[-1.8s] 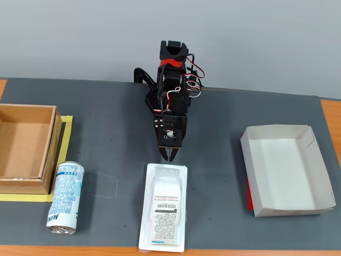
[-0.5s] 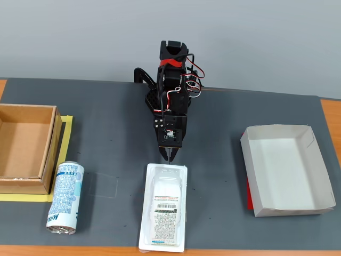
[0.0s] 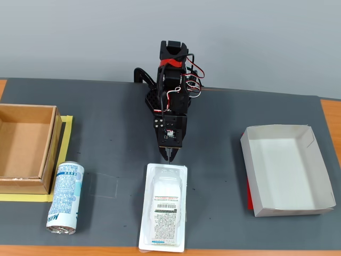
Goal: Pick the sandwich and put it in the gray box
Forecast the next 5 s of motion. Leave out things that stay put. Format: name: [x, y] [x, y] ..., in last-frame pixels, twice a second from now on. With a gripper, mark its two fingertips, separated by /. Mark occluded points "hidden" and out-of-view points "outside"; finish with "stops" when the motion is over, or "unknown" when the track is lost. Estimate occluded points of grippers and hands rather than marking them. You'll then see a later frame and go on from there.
gripper: [168, 163]/[168, 163] [168, 163]/[168, 163] [170, 162]/[170, 162] [176, 158]/[176, 158] [181, 161]/[181, 161] [177, 176]/[177, 176] [170, 180]/[170, 180] [170, 179]/[170, 179] [172, 179]/[145, 179] [184, 181]/[156, 184] [184, 185]/[158, 189]

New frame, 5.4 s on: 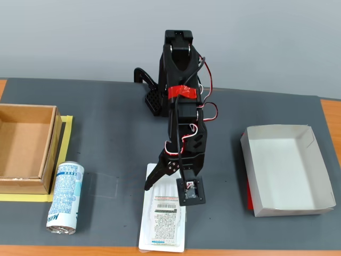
sandwich in white plastic package: [164, 207] [164, 207] [164, 208] [163, 209] [162, 209] [187, 206] [238, 185] [280, 160] [298, 154] [307, 163] [304, 169]
gripper: [184, 190]/[157, 195] [178, 197]/[152, 201] [173, 198]/[148, 201] [170, 199]/[163, 199] [167, 198]/[159, 199] [185, 192]/[177, 193] [238, 168]/[232, 171] [276, 139]/[273, 144] [294, 139]/[292, 144] [311, 152]/[309, 157] [316, 161]/[314, 166]

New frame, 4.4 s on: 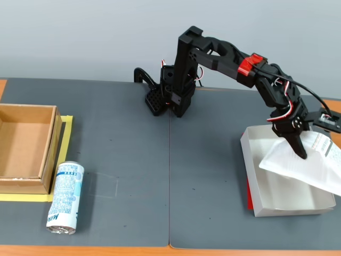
sandwich in white plastic package: [308, 162] [305, 167] [301, 173] [298, 177] stops
gripper: [309, 149]/[307, 154] [316, 160]/[314, 165] [316, 161]/[313, 169] [316, 162]/[312, 174] [311, 161]/[309, 165] [269, 174]/[269, 174] [198, 170]/[198, 170] [179, 156]/[179, 156] [174, 155]/[174, 155] [169, 158]/[169, 158] [169, 159]/[169, 159]

